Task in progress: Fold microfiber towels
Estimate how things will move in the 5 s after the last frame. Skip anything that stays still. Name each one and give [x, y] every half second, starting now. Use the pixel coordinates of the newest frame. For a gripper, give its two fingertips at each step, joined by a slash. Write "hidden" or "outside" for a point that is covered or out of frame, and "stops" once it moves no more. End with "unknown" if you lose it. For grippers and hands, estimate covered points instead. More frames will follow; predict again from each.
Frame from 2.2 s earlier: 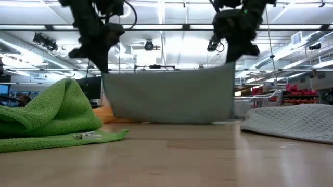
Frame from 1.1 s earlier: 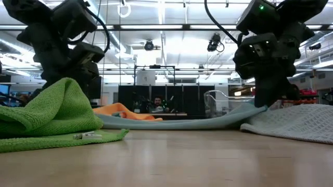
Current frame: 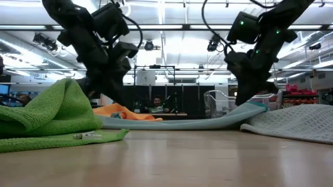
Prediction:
light blue microfiber towel: [180, 122] [180, 122] [177, 122] [174, 123] [174, 123] [174, 123] [174, 123] [174, 123] [174, 123] [173, 124] [171, 123]
robot's left gripper: [126, 106]/[126, 105] [124, 117]/[124, 117] [116, 128]/[116, 128] [118, 127]/[119, 127] [123, 120]/[124, 119] [121, 113]/[123, 112] [121, 113]/[122, 112] [121, 113]/[123, 111] [122, 112]/[124, 111] [126, 112]/[127, 110] [126, 112]/[127, 111]
robot's right gripper: [237, 106]/[238, 107] [238, 125]/[238, 125] [224, 122]/[224, 122] [210, 96]/[210, 96] [227, 96]/[227, 97] [245, 113]/[253, 117] [247, 116]/[260, 122] [240, 117]/[253, 123] [234, 123]/[248, 129] [230, 121]/[240, 127] [227, 117]/[227, 118]

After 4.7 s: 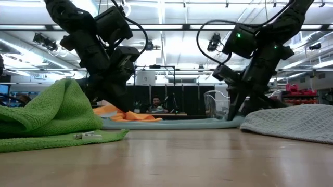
light blue microfiber towel: [173, 124] [169, 123] [165, 117] [161, 112] [160, 112] [170, 112] [173, 111] [164, 111] [156, 110] [150, 110] [146, 109]
robot's left gripper: [126, 112]/[128, 110] [128, 111]/[129, 111] [137, 108]/[138, 107] [158, 115]/[159, 115] [166, 126]/[167, 126] [186, 124]/[186, 123] [168, 94]/[169, 94] [125, 75]/[126, 74] [114, 75]/[115, 74] stops
robot's right gripper: [229, 120]/[234, 123] [228, 114]/[228, 114] [211, 85]/[211, 85] [191, 75]/[191, 75] [191, 76]/[191, 76] [205, 79]/[205, 79] [203, 79]/[203, 79] [188, 73]/[188, 73] [171, 78]/[171, 78] [138, 85]/[138, 85] [131, 95]/[131, 95]

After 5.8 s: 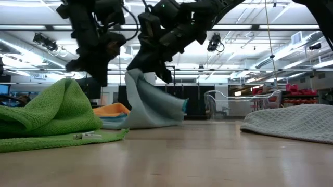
light blue microfiber towel: [141, 108] [139, 108] [137, 111] [136, 111] [136, 111] [135, 110] [133, 116] stops
robot's left gripper: [103, 88]/[104, 87] [89, 102]/[90, 102] [99, 97]/[100, 97] [124, 68]/[125, 68] [141, 106]/[142, 106] [120, 115]/[121, 114] [107, 128]/[109, 128] [108, 128]/[109, 128] [107, 128]/[108, 128] stops
robot's right gripper: [128, 69]/[130, 73] [120, 67]/[123, 73] [124, 76]/[127, 82] [123, 72]/[126, 78] [124, 73]/[126, 79] [122, 68]/[124, 74] [121, 66]/[125, 74] [155, 71]/[159, 76] [155, 91]/[158, 95] [153, 105]/[157, 109] [152, 103]/[155, 107]

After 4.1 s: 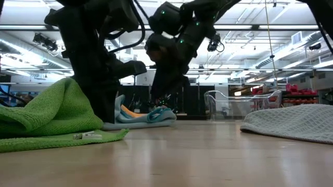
robot's left gripper: [107, 128]/[107, 128] [106, 129]/[107, 128] [106, 129]/[108, 128] [110, 128]/[112, 128] [110, 128]/[112, 127] [109, 128]/[110, 128] [101, 130]/[102, 129] [109, 126]/[109, 126] [112, 117]/[116, 115] [96, 99]/[98, 99] [104, 102]/[105, 102]
robot's right gripper: [152, 95]/[156, 99] [153, 105]/[157, 109] [151, 102]/[155, 107] [150, 112]/[155, 118] [144, 109]/[149, 116] [150, 115]/[150, 116] [150, 111]/[150, 112] [148, 111]/[151, 113] [148, 103]/[154, 107] [156, 103]/[157, 104] [173, 124]/[173, 124]

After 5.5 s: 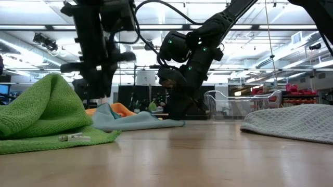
light blue microfiber towel: [134, 121] [144, 121] [153, 121] [162, 120] [168, 119] [168, 120] [169, 121] [169, 122] [170, 122] [169, 119] [169, 115]
robot's left gripper: [103, 96]/[108, 96] [95, 86]/[104, 83] [103, 84]/[109, 82] [113, 83]/[118, 81] [121, 104]/[126, 101] [143, 114]/[151, 108] [144, 120]/[154, 113] [143, 120]/[154, 113] [149, 123]/[159, 115] [163, 110]/[163, 110] [164, 109]/[164, 109]
robot's right gripper: [169, 123]/[171, 124] [182, 129]/[183, 130] [206, 123]/[206, 123] [226, 119]/[226, 119] [201, 86]/[203, 87] [201, 79]/[206, 82] [200, 79]/[206, 82] [199, 78]/[205, 81] [195, 76]/[201, 79] [195, 76]/[201, 79] [209, 96]/[214, 98]

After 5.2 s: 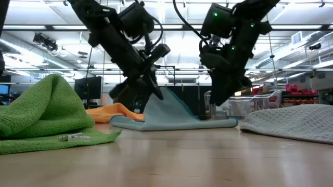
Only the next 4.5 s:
light blue microfiber towel: [169, 114] [164, 116] [159, 118] [155, 120] [155, 121] [155, 121] [156, 122] [159, 122] stops
robot's left gripper: [160, 100]/[160, 100] [148, 100]/[149, 100] [125, 111]/[125, 111] [111, 115]/[121, 113] [105, 102]/[121, 97] [104, 92]/[117, 85] [111, 92]/[123, 86] [112, 92]/[123, 86] [115, 91]/[124, 86] [111, 90]/[120, 85]
robot's right gripper: [213, 104]/[218, 106] [215, 106]/[219, 107] [214, 105]/[217, 106] [214, 104]/[218, 106] [210, 102]/[214, 104] [205, 104]/[205, 104] [210, 113]/[210, 113] [219, 126]/[219, 126] [183, 97]/[183, 97] [183, 101]/[183, 101]

